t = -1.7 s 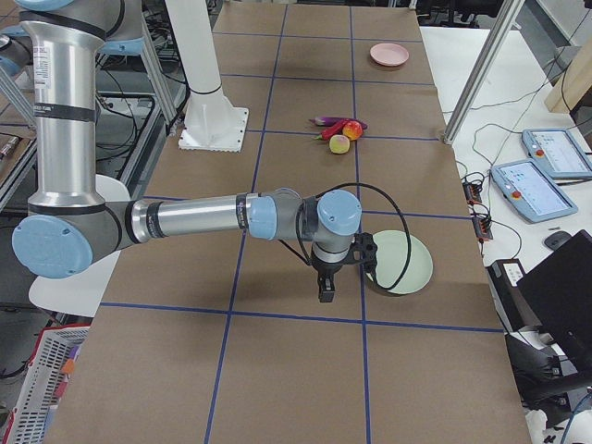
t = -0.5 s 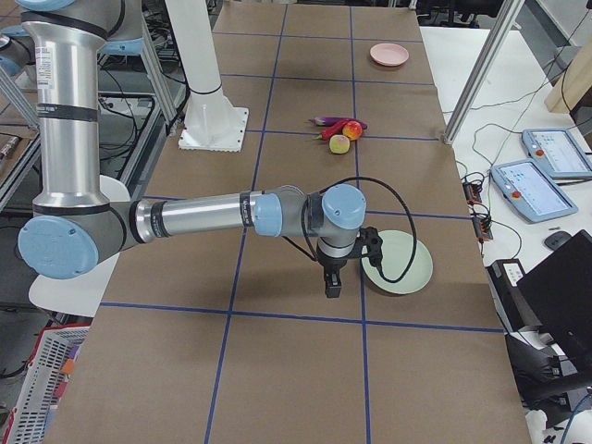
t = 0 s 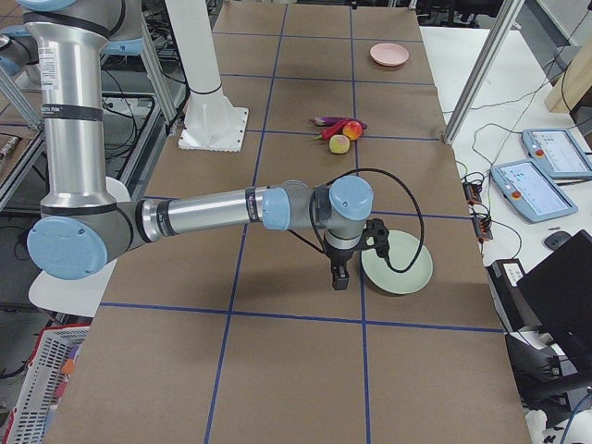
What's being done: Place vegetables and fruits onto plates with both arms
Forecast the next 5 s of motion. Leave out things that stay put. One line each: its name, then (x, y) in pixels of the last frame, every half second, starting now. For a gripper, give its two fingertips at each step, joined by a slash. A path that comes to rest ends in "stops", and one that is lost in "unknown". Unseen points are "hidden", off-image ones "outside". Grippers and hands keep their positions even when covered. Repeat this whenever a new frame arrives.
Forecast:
purple eggplant: (339, 123) (339, 123) (339, 123) (339, 123) (340, 122) (343, 119) (345, 116) (356, 101) (374, 73) (390, 50) (398, 42)
robot's left gripper: (359, 4)/(352, 12) (348, 31)/(346, 37) (337, 65)/(338, 73) (334, 100)/(335, 110) (331, 113)/(331, 124) (328, 118)/(328, 127) (328, 121)/(328, 125) (342, 101)/(343, 106) (363, 70)/(364, 75) (379, 48)/(380, 53) (387, 38)/(388, 44)
robot's right gripper: (331, 254)/(336, 285) (332, 250)/(337, 281) (334, 246)/(340, 277) (336, 241)/(342, 271) (338, 236)/(344, 266) (340, 231)/(347, 262) (351, 214)/(356, 245) (365, 178)/(368, 207) (365, 145)/(367, 169) (358, 131)/(359, 151) (353, 130)/(353, 148)

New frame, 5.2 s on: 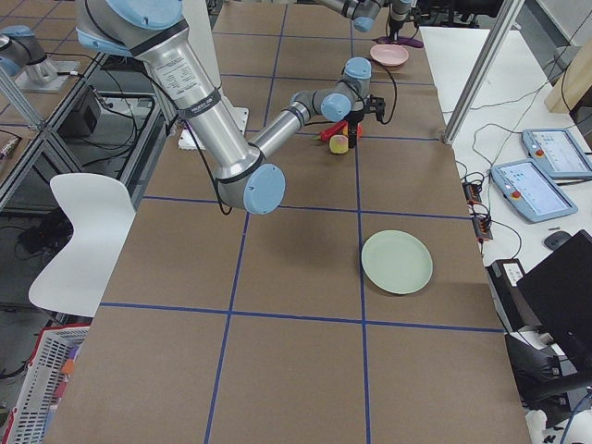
yellow-pink peach: (339, 144) (339, 144) (339, 144) (339, 144) (339, 144) (339, 144) (344, 141) (350, 138) (370, 156) (390, 173) (409, 190)
robot's left gripper: (388, 40)/(388, 45) (386, 46)/(385, 52) (390, 39)/(389, 54) (394, 33)/(393, 50) (395, 32)/(394, 48) (395, 30)/(395, 47) (396, 29)/(396, 46) (397, 31)/(397, 47) (383, 34)/(384, 48) (349, 62)/(355, 74) (329, 91)/(335, 102)
robot's right gripper: (351, 129)/(351, 147) (347, 126)/(347, 144) (345, 129)/(344, 145) (342, 130)/(342, 146) (340, 132)/(341, 147) (340, 134)/(340, 149) (342, 138)/(342, 150) (352, 129)/(351, 142) (370, 131)/(368, 145) (389, 150)/(391, 165) (409, 181)/(416, 195)

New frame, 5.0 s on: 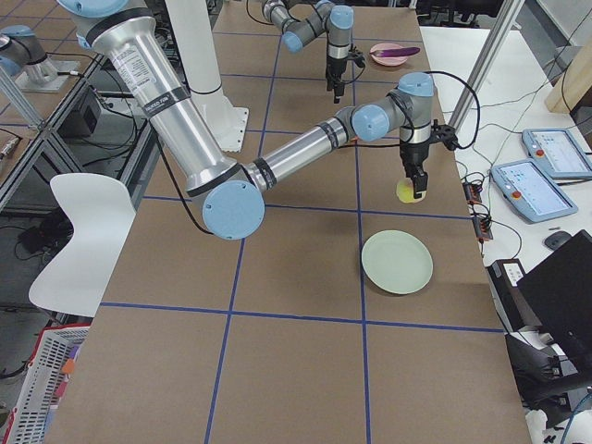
red chili pepper: hidden hidden (333, 130) (334, 130) (336, 125) (341, 117) (346, 109) (355, 98) (366, 82) (381, 59) (396, 36)
yellow-pink peach: (410, 191) (413, 210) (416, 229) (416, 240) (408, 243) (397, 244) (388, 244) stops
robot's left gripper: (328, 92)/(335, 103) (322, 113)/(329, 124) (321, 126)/(327, 137) (319, 132)/(325, 142) (323, 134)/(326, 139) (328, 122)/(331, 127) (332, 116)/(335, 121) (337, 109)/(340, 113) (355, 87)/(357, 92) (373, 61)/(373, 67) (385, 38)/(385, 44)
robot's right gripper: (410, 182)/(417, 196) (421, 210)/(430, 224) (419, 225)/(428, 240) (415, 231)/(424, 247) (411, 237)/(419, 253) (397, 239)/(405, 254) (388, 235)/(396, 251) (386, 229)/(396, 248) (386, 211)/(394, 231) (384, 184)/(388, 204) (375, 161)/(375, 180)

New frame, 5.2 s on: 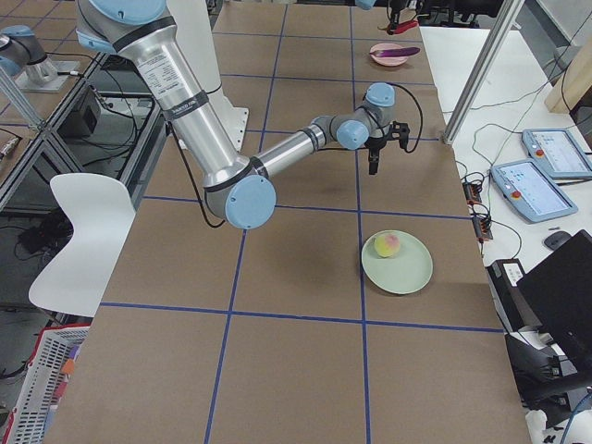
red chili pepper: (401, 28) (399, 31) (396, 34) (393, 37) (390, 43) (387, 48) stops
robot's right gripper: (372, 154)/(372, 173) (365, 136)/(363, 154) (360, 126)/(357, 144) (357, 122)/(355, 139) (356, 122)/(353, 139) (355, 122)/(352, 139) (356, 116)/(354, 133) (358, 116)/(357, 133) (357, 118)/(356, 135) stops

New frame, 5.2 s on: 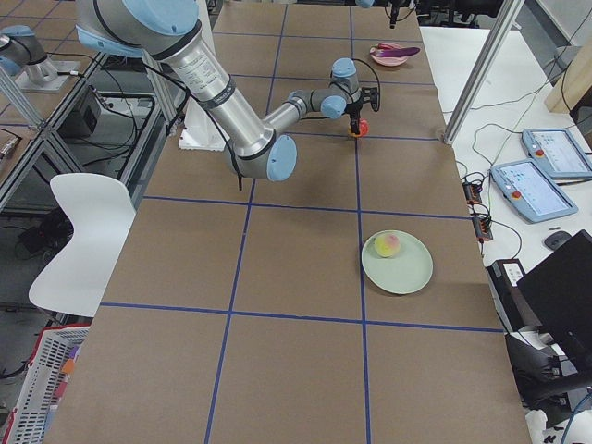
red-yellow pomegranate: (358, 128) (371, 135) (383, 142) (397, 154) (413, 184) (425, 212) (417, 231) (408, 251) (403, 266) (404, 273) (404, 278)
robot's left gripper: (392, 16)/(389, 29) outside/(366, 12) outside/(351, 5) outside outside outside outside outside outside outside outside
robot's right gripper: (358, 120)/(358, 133) (366, 115)/(366, 129) (376, 118)/(376, 132) (396, 145)/(400, 160) (412, 173)/(419, 190) (424, 205)/(433, 223) (416, 235)/(424, 254) (404, 250)/(411, 270) (403, 244)/(410, 268) (408, 237)/(416, 263) (389, 239)/(398, 268)

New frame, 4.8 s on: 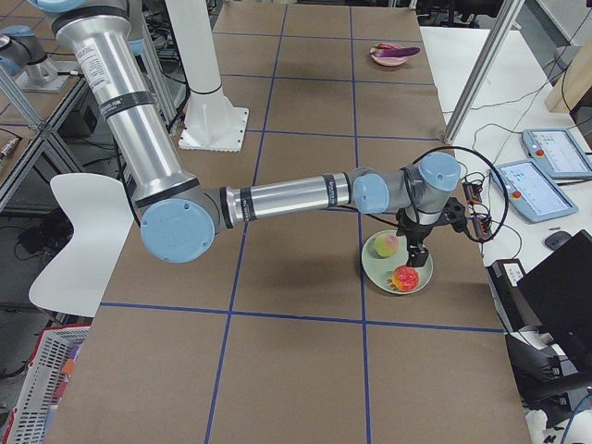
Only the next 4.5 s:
robot's right gripper: (399, 237)/(408, 265) (366, 250)/(374, 281) (347, 260)/(355, 291) (341, 265)/(349, 297) (338, 267)/(343, 300) (329, 260)/(330, 292) (321, 263)/(321, 296) stops

